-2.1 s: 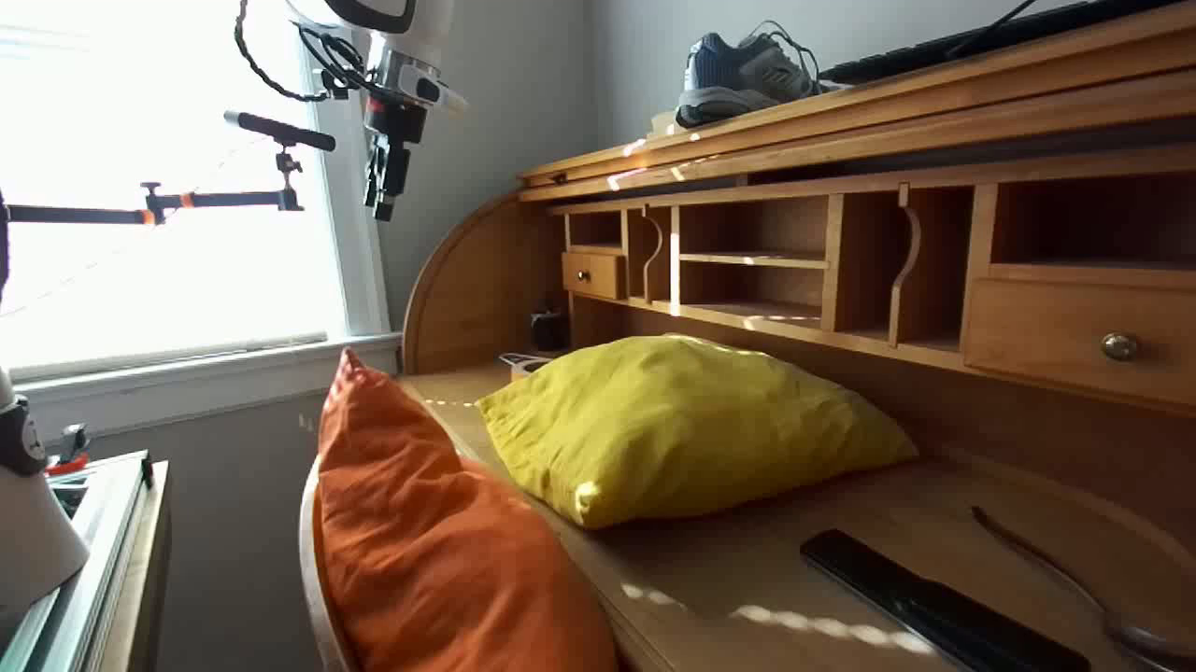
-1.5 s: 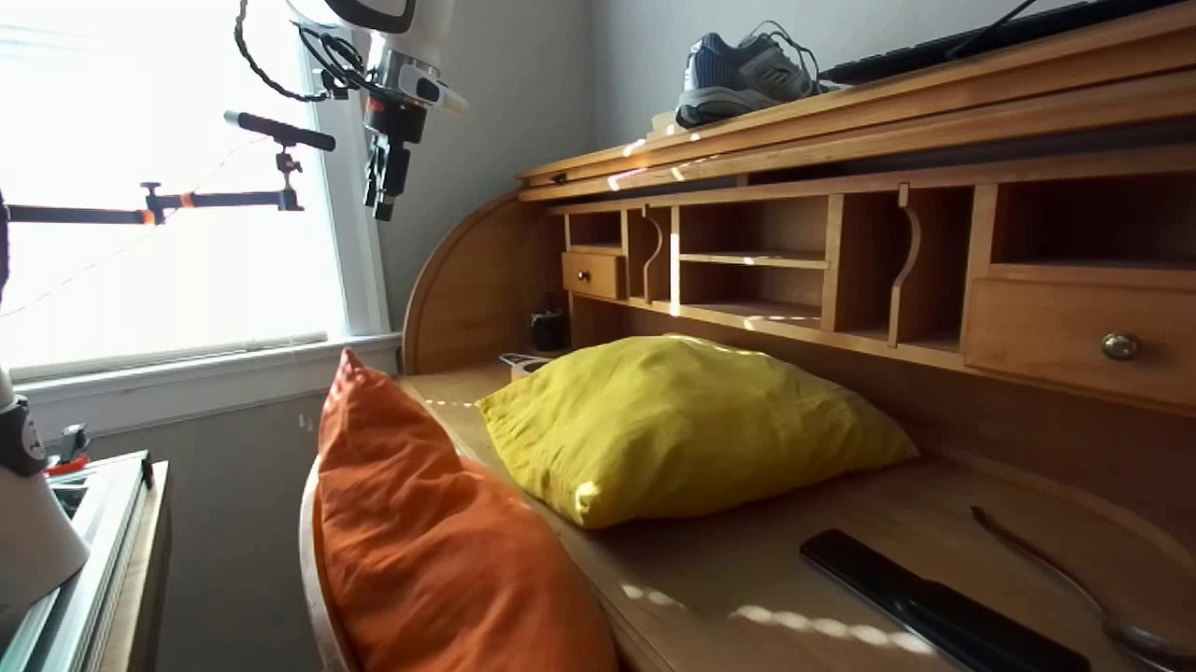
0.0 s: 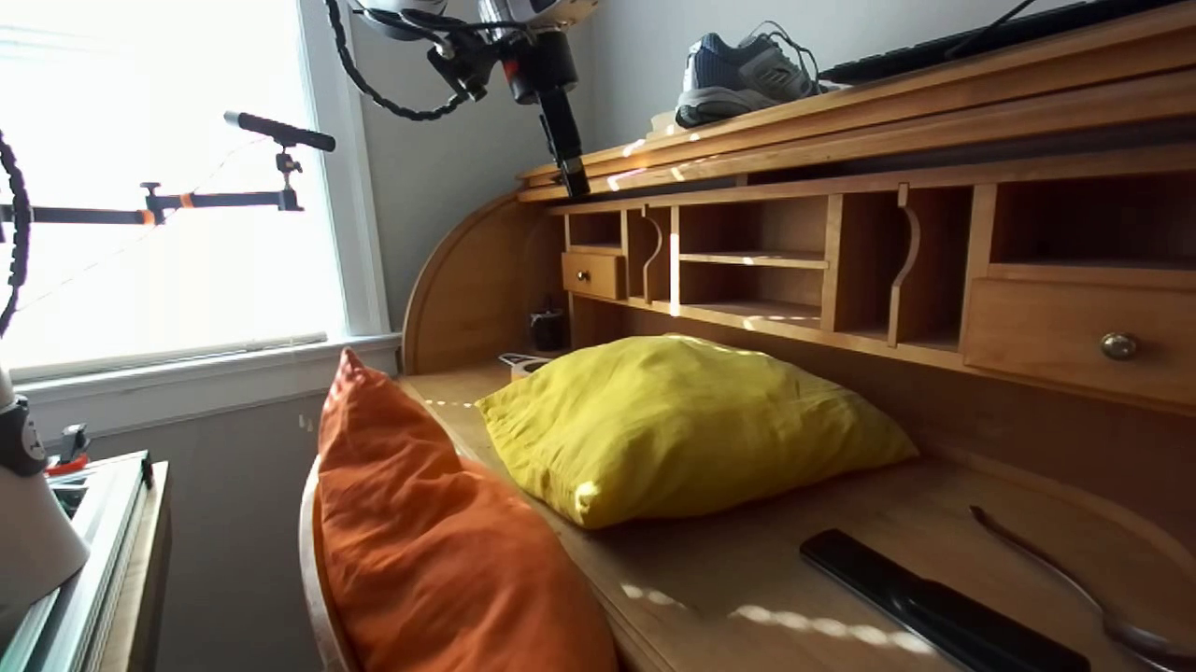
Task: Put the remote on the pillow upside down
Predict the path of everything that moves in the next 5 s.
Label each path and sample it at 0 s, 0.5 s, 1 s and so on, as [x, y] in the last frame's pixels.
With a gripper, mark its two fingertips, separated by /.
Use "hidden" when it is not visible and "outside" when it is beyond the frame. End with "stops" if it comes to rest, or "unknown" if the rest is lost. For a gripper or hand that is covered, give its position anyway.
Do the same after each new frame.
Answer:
gripper: [583, 196]/[578, 197] [644, 187]/[653, 182] [686, 207]/[708, 197] [689, 225]/[714, 213] [696, 234]/[722, 220] [721, 310]/[743, 284] [773, 389]/[771, 346] [844, 469]/[830, 407] [894, 531]/[885, 460] [892, 571]/[893, 500] [880, 601]/[883, 530]

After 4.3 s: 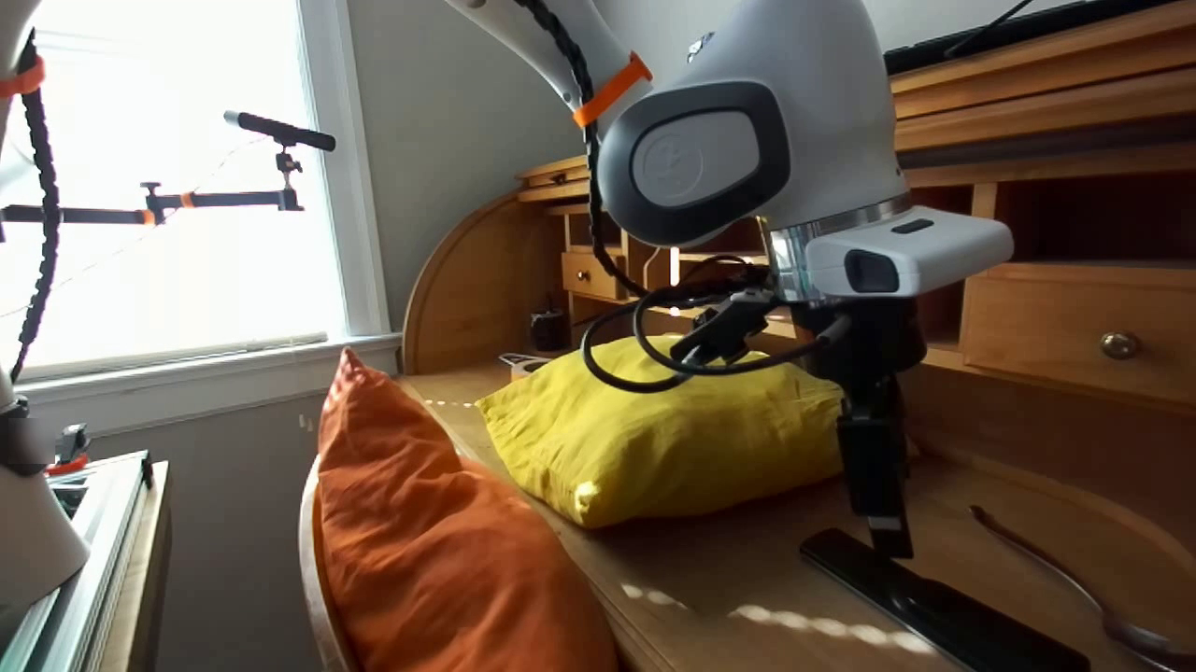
gripper: [900, 554]/[895, 482] [885, 588]/[888, 517] [885, 610]/[886, 538] [899, 616]/[895, 545] [904, 621]/[900, 567] [895, 604]/[893, 563] [895, 546]/[895, 545] [887, 551]/[880, 534] [890, 592]/[869, 532] [875, 597]/[850, 529] [870, 616]/[845, 546]

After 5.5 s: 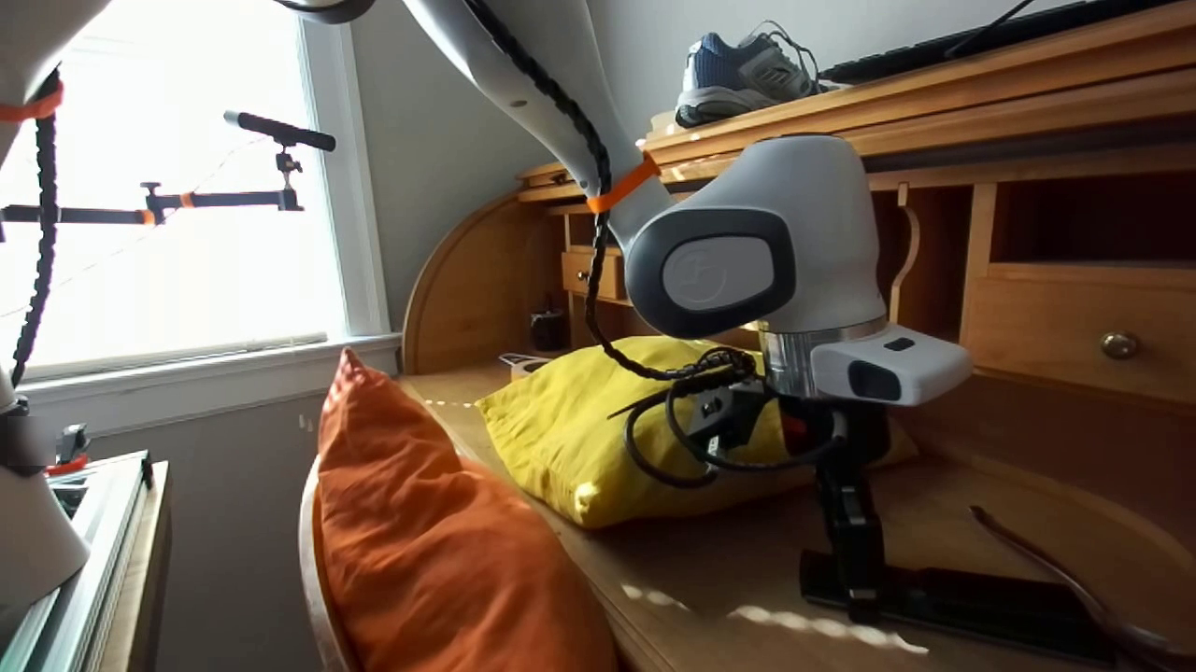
remote control: [951, 607] [930, 586] [867, 497] [829, 556] [828, 556] [828, 556] [828, 556] [828, 556] [820, 538] [806, 503] [792, 468]
gripper: [866, 618]/[851, 572] [846, 590]/[832, 548] [821, 467]/[807, 437] [811, 396]/[794, 374] [855, 436]/[821, 392] [884, 521]/[842, 460] [922, 552]/[869, 486] [923, 588]/[871, 518] [925, 595]/[890, 547] [901, 593]/[877, 548] [881, 545]/[860, 505]

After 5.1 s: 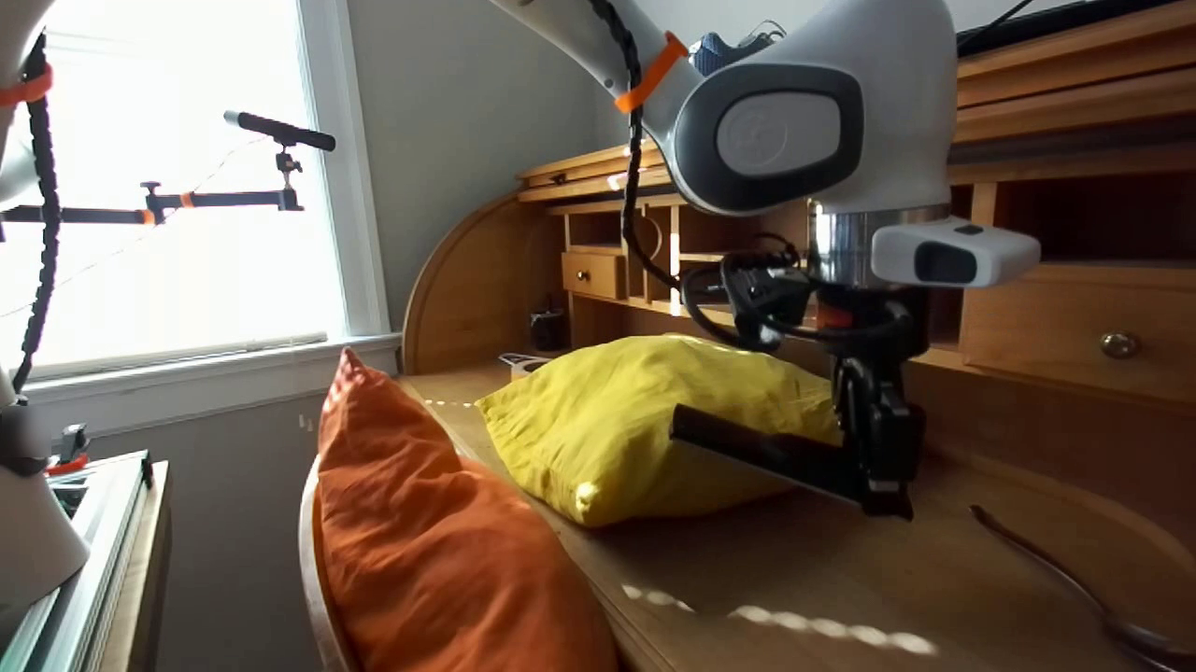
remote control: [789, 459] [761, 359] [702, 355] [662, 378] [658, 392] stops
gripper: [880, 516]/[859, 479] [851, 390]/[830, 368] [773, 373]/[753, 357] [724, 379]/[699, 363] [686, 365]/[656, 344] [607, 371]/[588, 353] [555, 391]/[541, 369] [556, 418]/[540, 389] [582, 425]/[559, 394] [599, 421]/[571, 392] [604, 432]/[585, 413]

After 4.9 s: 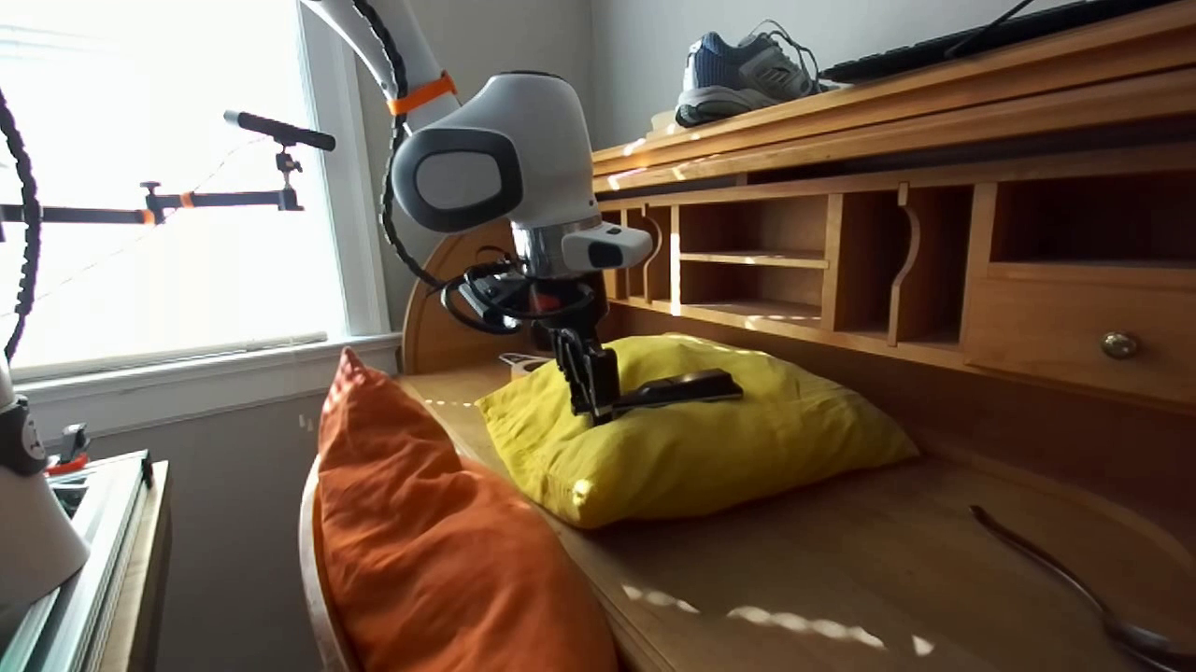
remote control: [660, 394] [671, 391] [680, 381] [680, 369] [676, 364] [667, 364] [661, 366] stops
gripper: [604, 431]/[584, 411] [614, 427]/[597, 409] [623, 397]/[607, 381] [628, 365]/[613, 351] [635, 365]/[610, 357] [633, 380]/[598, 383] [640, 369]/[602, 380] [624, 379]/[586, 393] [621, 378]/[585, 392] [625, 358]/[572, 375] [628, 328]/[577, 340]

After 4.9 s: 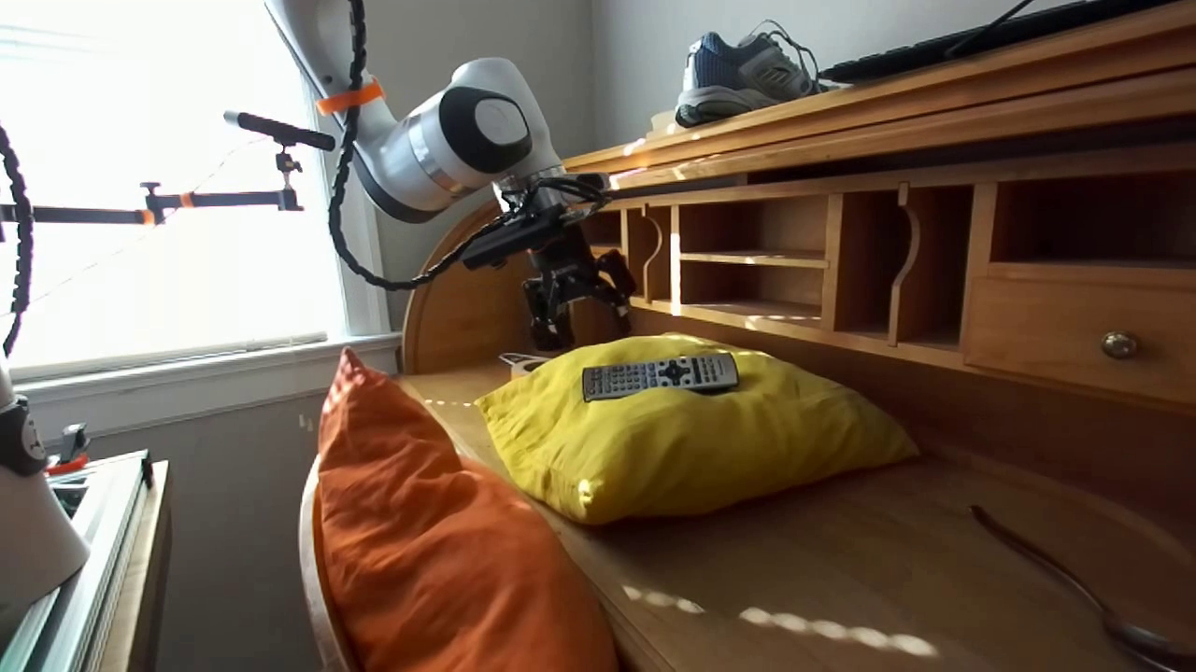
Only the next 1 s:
gripper: [627, 334]/[574, 347] [641, 287]/[599, 295] [629, 254]/[607, 259]

